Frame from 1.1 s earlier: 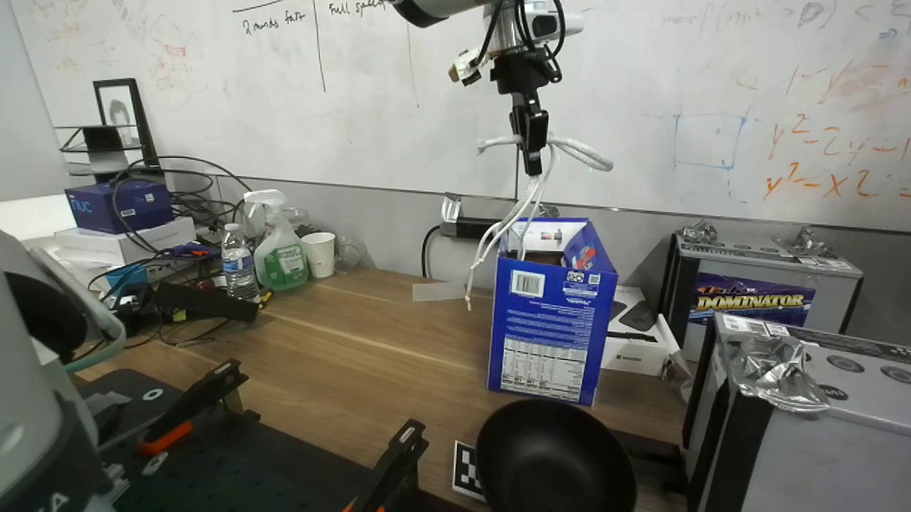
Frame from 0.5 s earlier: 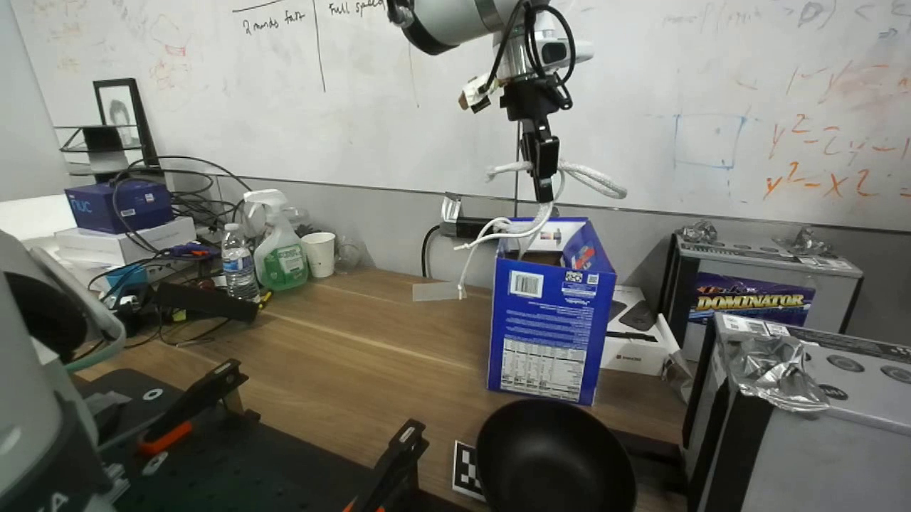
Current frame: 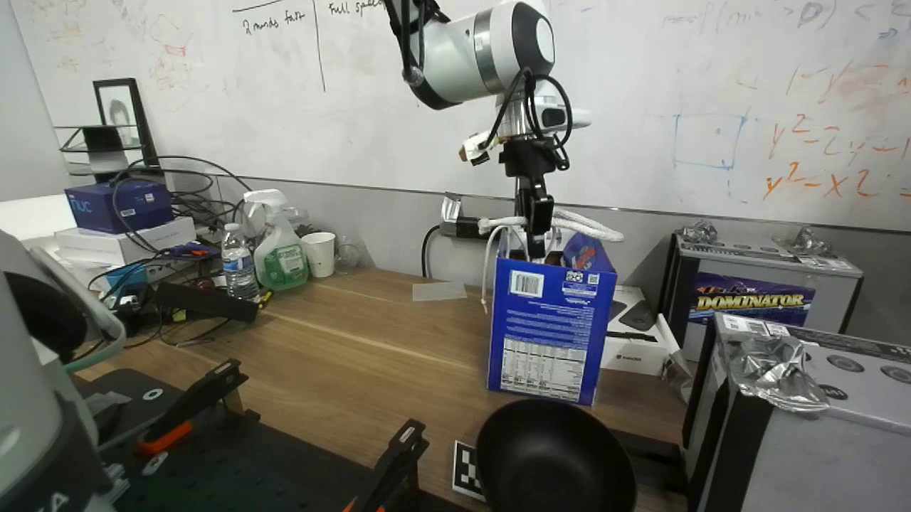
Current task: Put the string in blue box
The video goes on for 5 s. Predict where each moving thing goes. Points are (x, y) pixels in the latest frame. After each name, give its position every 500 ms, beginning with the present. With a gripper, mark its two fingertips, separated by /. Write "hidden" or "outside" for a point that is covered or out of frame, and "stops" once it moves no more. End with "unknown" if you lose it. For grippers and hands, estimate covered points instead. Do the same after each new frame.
white string: (541, 239) (541, 246) (537, 247) (526, 261) (521, 282) stops
gripper: (539, 257)/(537, 256) (528, 277)/(525, 274) (529, 274)/(521, 267) (538, 256)/(519, 244) (519, 215)/(499, 205) (473, 206)/(454, 196) (472, 241)/(457, 229) (488, 257)/(475, 247) (482, 257)/(473, 250) (498, 257)/(488, 251) (499, 258)/(490, 252)

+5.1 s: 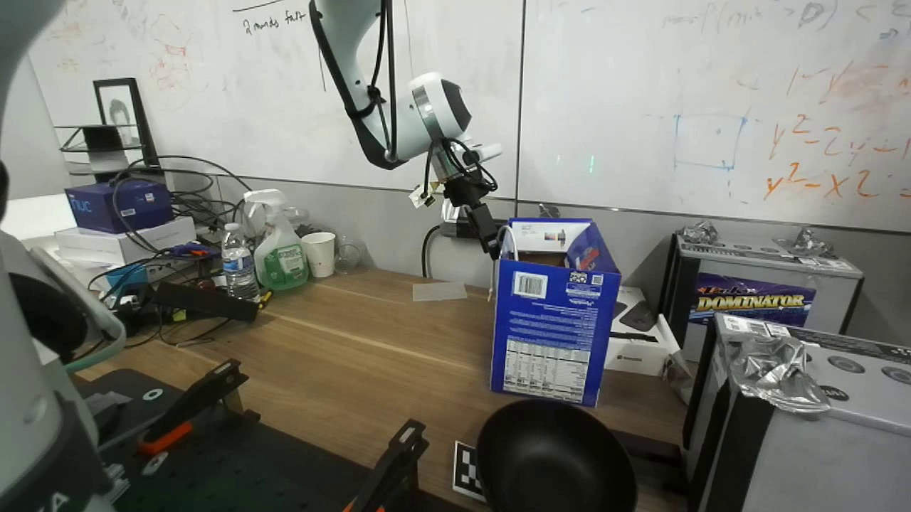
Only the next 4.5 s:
white string: (524, 283) (524, 283) (524, 283) (525, 279) (526, 273) (527, 253) (536, 255) (552, 270) hidden hidden
blue cardboard box: (554, 313) (553, 313) (549, 311) (549, 309) (547, 307) (536, 309) stops
gripper: (499, 258)/(490, 252) (499, 258)/(491, 253) (499, 263)/(496, 261) (500, 264)/(499, 263) (507, 244)/(507, 243) (534, 185)/(533, 185) (544, 186)/(543, 186) (552, 212)/(550, 212) (544, 217)/(524, 218) (515, 189)/(472, 193)

